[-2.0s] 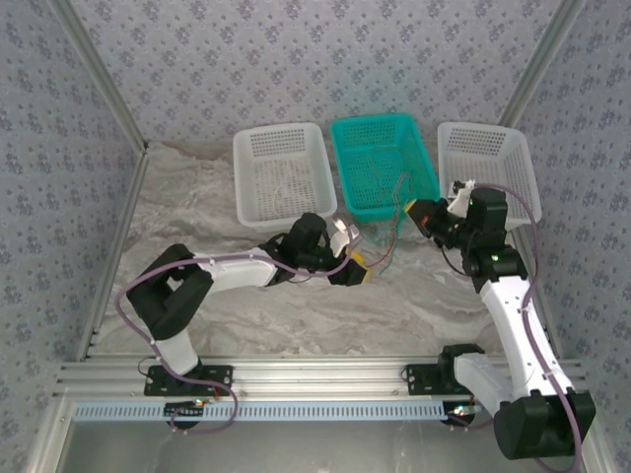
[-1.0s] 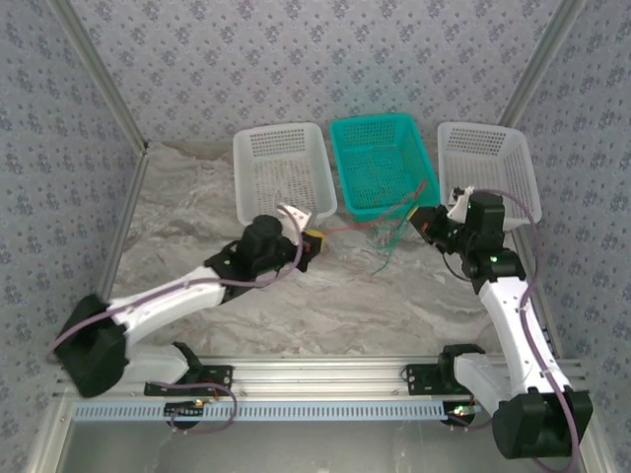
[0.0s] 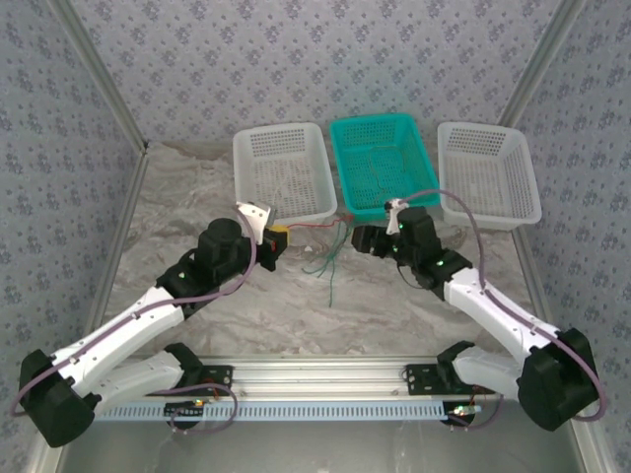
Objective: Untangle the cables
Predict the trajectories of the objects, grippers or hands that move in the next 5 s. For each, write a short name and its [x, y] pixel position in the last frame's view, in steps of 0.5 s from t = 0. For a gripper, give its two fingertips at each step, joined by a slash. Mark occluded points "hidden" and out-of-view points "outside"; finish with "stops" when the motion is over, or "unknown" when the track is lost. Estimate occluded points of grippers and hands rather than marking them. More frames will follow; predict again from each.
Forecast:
red cable: [325, 225] [321, 220] [314, 216] [285, 179] [278, 168] [326, 138] [360, 134] [370, 155] [386, 173] [395, 184] [393, 185]
green cable: [330, 252] [346, 257] [359, 261] [367, 255] [372, 262] [373, 267] stops
green cable: [332, 260] [350, 267] [365, 273] [380, 259] [385, 267] stops
robot's left gripper: [287, 230]/[288, 231] [293, 231]/[294, 231] [251, 204]/[252, 204] [192, 187]/[193, 187] [202, 189]/[203, 189] [226, 159]/[227, 160] [293, 137]/[293, 137] [329, 133]/[330, 133] [359, 157]/[365, 159] [343, 154]/[372, 165] [293, 142]/[326, 158]
robot's right gripper: [355, 233]/[377, 234] [343, 230]/[370, 226] [356, 230]/[365, 229] [382, 250]/[392, 249] [377, 243]/[405, 243] [392, 223]/[425, 227] [406, 229]/[439, 238] [413, 232]/[446, 242] [416, 233]/[449, 243] [417, 235]/[450, 245] [395, 241]/[426, 250]

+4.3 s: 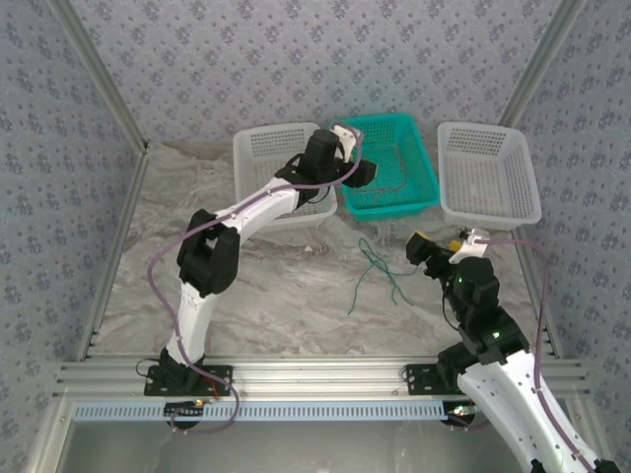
green cable: [373, 269] [373, 269] [373, 269] [373, 269] [371, 266] [368, 264] [363, 261] [358, 257] [354, 255] [350, 254] [345, 252]
robot's left gripper: [351, 158]/[372, 166] [312, 130]/[345, 144] [307, 201]/[336, 215] [329, 245]/[355, 258] [335, 257]/[356, 265] [344, 270]/[362, 278] [359, 269]/[360, 270] [337, 260]/[338, 260] [335, 256]/[335, 256] [326, 257]/[327, 258] [322, 252]/[323, 252]
robot's right gripper: [417, 233]/[450, 243] [409, 239]/[441, 249] [389, 263]/[407, 268] [382, 268]/[397, 271] [390, 279]/[393, 279] [388, 279]/[389, 279] [385, 275]/[386, 275] [403, 266]/[404, 266] [424, 269]/[424, 270] [389, 271]/[406, 277] [387, 276]/[391, 276]

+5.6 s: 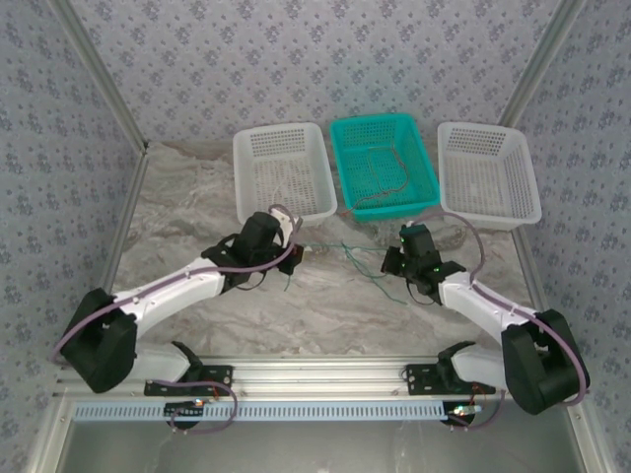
green cable: [330, 249] [322, 237] [300, 233] [307, 226] [313, 223] [317, 225] [319, 205] [317, 160] [319, 155] [374, 144] [458, 145]
green cable: [372, 275] [368, 269] [355, 269] [348, 274] [342, 279] [337, 282] [333, 269] [326, 242] [320, 243] [310, 247] [301, 249]
robot's left gripper: [299, 249]/[300, 250] [296, 238]/[297, 238] [272, 227]/[272, 227] [272, 224]/[272, 224] [274, 220]/[275, 221] [276, 216]/[277, 217] [254, 213]/[287, 234] [303, 241]/[330, 258] [324, 235]/[331, 240] [302, 225]/[303, 226] [307, 242]/[308, 242]
robot's right gripper: [392, 257]/[392, 257] [372, 256]/[384, 257] [354, 239]/[376, 236] [319, 250]/[335, 232] [307, 228]/[312, 222] [306, 225]/[308, 222] [326, 192]/[327, 192] [327, 190]/[329, 190] [328, 192]/[329, 192] [377, 193]/[378, 193] [470, 171]/[471, 172]

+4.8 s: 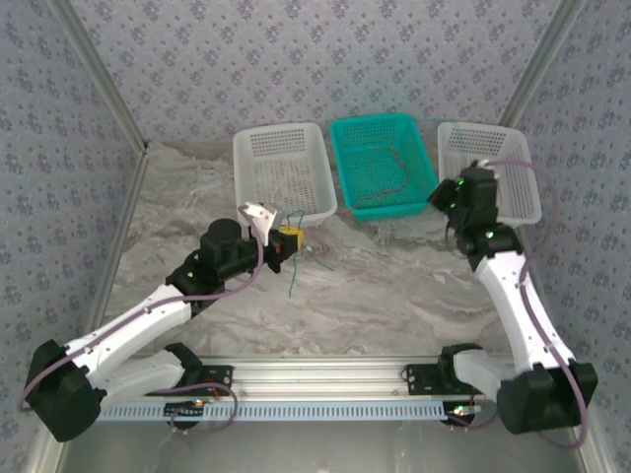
green cable: [449, 133] [472, 162] [491, 185] stops
green cable: [301, 246] [302, 252] [303, 251] [305, 227] [316, 214] [329, 198] [338, 200] [360, 208] [432, 133] [472, 121] [483, 141]
robot's left gripper: [301, 233]/[301, 233] [312, 246]/[312, 247] [303, 235]/[304, 236] [310, 214]/[310, 214] [312, 207]/[316, 209] [316, 225]/[327, 233] [303, 217]/[303, 217] [287, 227]/[287, 227] [277, 214]/[291, 223] [271, 220]/[288, 230] [273, 221]/[290, 231]
robot's right gripper: [441, 187]/[442, 188] [489, 163]/[492, 168] [453, 156]/[468, 174] [330, 230]/[344, 224] [321, 242]/[322, 242] [325, 226]/[325, 226] [395, 201]/[397, 201] [431, 206]/[433, 207] [483, 162]/[483, 164] [521, 168]/[521, 170] [512, 205]/[511, 206]

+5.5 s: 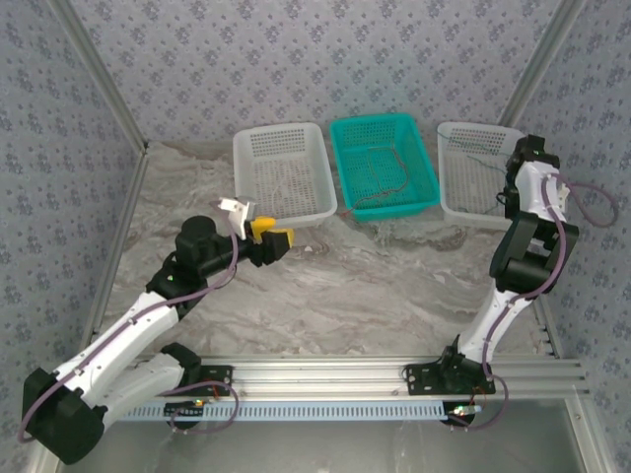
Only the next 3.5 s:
green cable: [484, 155] [477, 185] stops
robot's left gripper: [275, 222]/[292, 231] [275, 223]/[293, 231] [211, 218]/[245, 215] [173, 230]/[211, 223] [166, 237]/[203, 230] [169, 231]/[203, 225] [179, 231]/[212, 227] [178, 228]/[211, 224]
robot's right gripper: [521, 214]/[521, 218] [513, 185]/[523, 211] [456, 188]/[487, 207] [427, 229]/[463, 235] [428, 227]/[462, 232] [421, 225]/[455, 227] stops

